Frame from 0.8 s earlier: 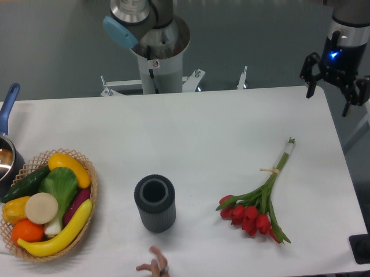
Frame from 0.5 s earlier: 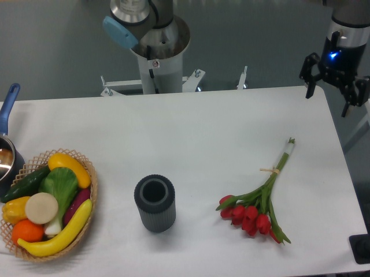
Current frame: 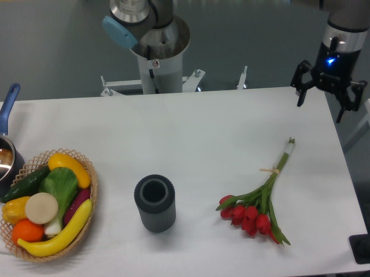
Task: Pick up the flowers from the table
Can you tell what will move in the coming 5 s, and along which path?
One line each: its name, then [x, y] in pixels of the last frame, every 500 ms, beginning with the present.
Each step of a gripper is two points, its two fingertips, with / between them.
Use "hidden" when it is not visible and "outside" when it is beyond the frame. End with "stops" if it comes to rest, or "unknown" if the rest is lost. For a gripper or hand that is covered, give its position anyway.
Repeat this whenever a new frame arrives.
bouquet of red tulips: [258, 203] [258, 203] [258, 203] [258, 203] [258, 203] [258, 203] [258, 203] [258, 203] [259, 203] [261, 203] [269, 204]
gripper: [337, 120]/[301, 105] [320, 137]/[284, 124] [304, 171]/[272, 157] [292, 184]/[263, 169] [283, 190]/[255, 174] [281, 198]/[254, 182] [278, 198]/[251, 182] [277, 197]/[253, 184] [271, 195]/[258, 188] [269, 194]/[262, 190] [282, 191]/[273, 187]

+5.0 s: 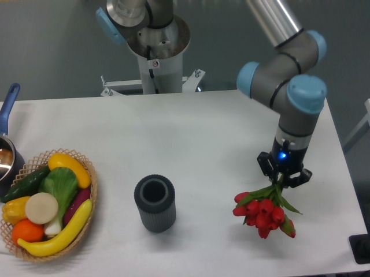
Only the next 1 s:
bouquet of red tulips: [269, 204] [289, 175] [309, 147]
gripper: [282, 191]/[273, 187] [288, 183]/[277, 179] [312, 149]/[299, 145]

